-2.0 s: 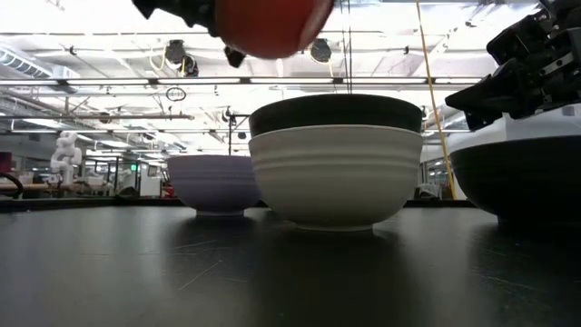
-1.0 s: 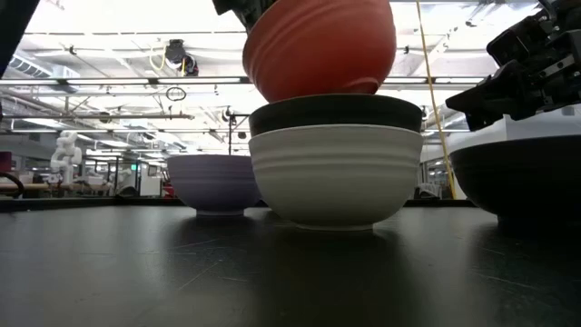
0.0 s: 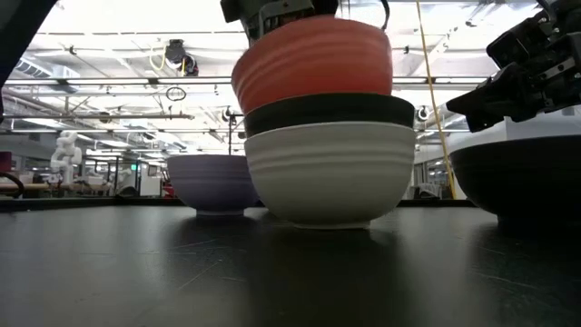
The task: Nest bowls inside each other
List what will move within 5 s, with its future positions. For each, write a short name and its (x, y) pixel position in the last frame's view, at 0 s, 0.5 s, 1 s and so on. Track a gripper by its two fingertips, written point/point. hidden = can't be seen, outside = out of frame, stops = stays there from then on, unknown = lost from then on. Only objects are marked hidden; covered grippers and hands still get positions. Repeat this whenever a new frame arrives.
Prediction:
red bowl: (314, 80) (319, 89) (323, 98) (328, 106) (332, 114) stops
left gripper: (307, 105)/(309, 100) (310, 111)/(312, 106) (313, 117)/(315, 111) (315, 108)/(319, 98) (317, 95)/(323, 80) (328, 65)/(337, 52) (241, 15)/(246, 0) (205, 33)/(209, 25) (175, 39)/(178, 34) (160, 51)/(163, 46) (154, 72)/(157, 67)

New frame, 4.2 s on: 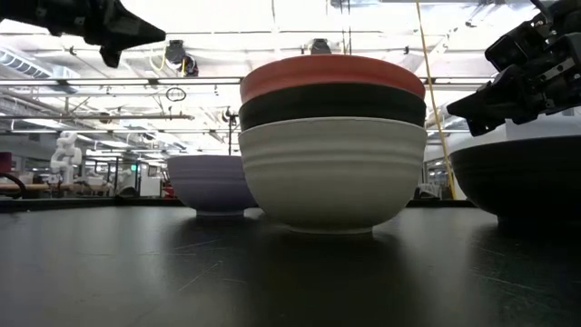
dark gray bowl: (540, 180) (540, 180) (540, 180) (540, 180) (540, 180) (540, 180) (540, 180) (542, 179) (532, 177) (510, 166) (483, 115)
left gripper: (164, 38)/(167, 34) (158, 59)/(161, 55) (151, 80)/(155, 76) (148, 91)/(152, 86) stops
right gripper: (446, 107)/(449, 113) (445, 104)/(449, 110) (445, 101)/(449, 107) (440, 88)/(444, 92) (452, 97)/(457, 101) (471, 123)/(477, 125) (485, 154)/(499, 155) (502, 177)/(515, 177) (510, 183)/(517, 183) (500, 174)/(505, 176) (473, 126)/(477, 130)

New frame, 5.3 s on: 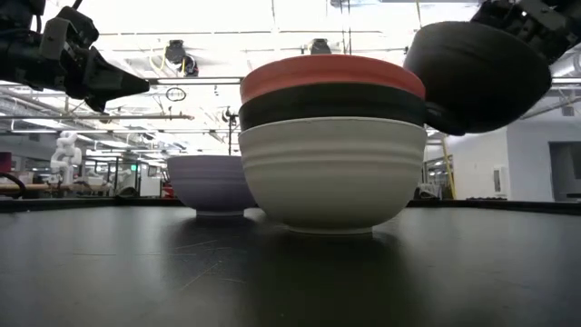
dark gray bowl: (477, 78) (469, 60) (437, 22) (404, 1) (369, 4) (359, 21) (352, 49) (340, 80) (342, 86) stops
right gripper: (467, 93)/(470, 98) (454, 83)/(458, 89) (409, 40)/(413, 46) (376, 20)/(380, 26) (361, 36)/(364, 43) (357, 57)/(359, 63) (351, 79)/(353, 86) (341, 102)/(344, 109) (341, 96)/(347, 107) (344, 60)/(351, 74) (368, 59)/(375, 71)

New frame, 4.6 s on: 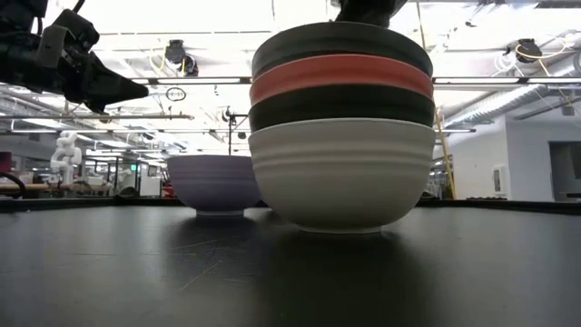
left gripper: (147, 94)/(150, 90) (147, 96)/(149, 91) (146, 97)/(149, 92) (146, 97)/(149, 93) (146, 97)/(149, 93) (153, 72)/(155, 68) (168, 82)/(171, 78) (199, 101)/(203, 96) (198, 133)/(204, 124) (199, 161)/(209, 149) (198, 176)/(211, 167)
right gripper: (345, 53)/(352, 67) (374, 60)/(381, 72) (402, 67)/(410, 77) (427, 74)/(433, 81) (445, 78)/(448, 85) (445, 80)/(449, 88) (446, 83)/(450, 90) (446, 86)/(451, 93) (447, 89)/(452, 97) (448, 92)/(452, 99) (448, 94)/(453, 102)

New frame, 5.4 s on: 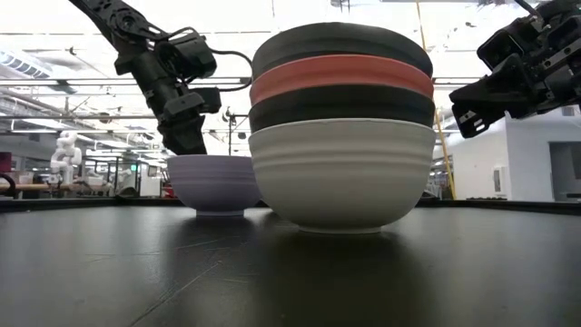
purple bowl: (219, 184) (219, 184) (219, 184) (205, 161) (190, 138) (176, 115) (149, 56) (110, 13) (140, 0) (212, 0) (299, 0)
left gripper: (196, 178)/(209, 171) (196, 178)/(209, 171) (189, 188)/(195, 186) (181, 171)/(186, 168) (174, 154)/(178, 150) (166, 137)/(169, 133) (155, 93)/(155, 87) (165, 64)/(162, 58) (187, 41)/(183, 35) (247, 16)/(243, 11) (297, 38)/(295, 32)

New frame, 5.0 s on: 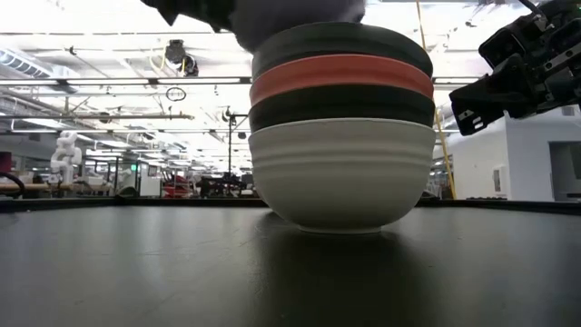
red bowl: (341, 115) (341, 115) (341, 115) (331, 112) (316, 106) (326, 107) (331, 106) (331, 105) (331, 105) (331, 99) (329, 106)
dark gray bowl: (342, 86) (342, 86) (342, 86) (329, 84) (313, 77) (325, 75) (331, 74) (331, 73) (332, 73) (331, 69) (329, 75)
purple bowl: (299, 0) (307, 8) (315, 17) (320, 41) (309, 48) (326, 45) (331, 54) (331, 56) (332, 56) (331, 54) (329, 53)
white bowl: (342, 174) (342, 174) (342, 174) (335, 171) (323, 166) (327, 170) (332, 171) (332, 169) (333, 170) (332, 162) (330, 171)
black bowl: (342, 144) (342, 144) (342, 144) (333, 140) (319, 134) (326, 137) (332, 137) (332, 135) (332, 136) (332, 128) (330, 136)
left gripper: (297, 38)/(295, 32) (300, 46)/(299, 40) (303, 55)/(303, 48) (303, 77)/(305, 71) (298, 82)/(300, 76) (304, 74)/(306, 68) (307, 76)/(311, 68) (307, 78)/(311, 70) (306, 81)/(310, 73) (305, 84)/(310, 74) (301, 89)/(309, 75)

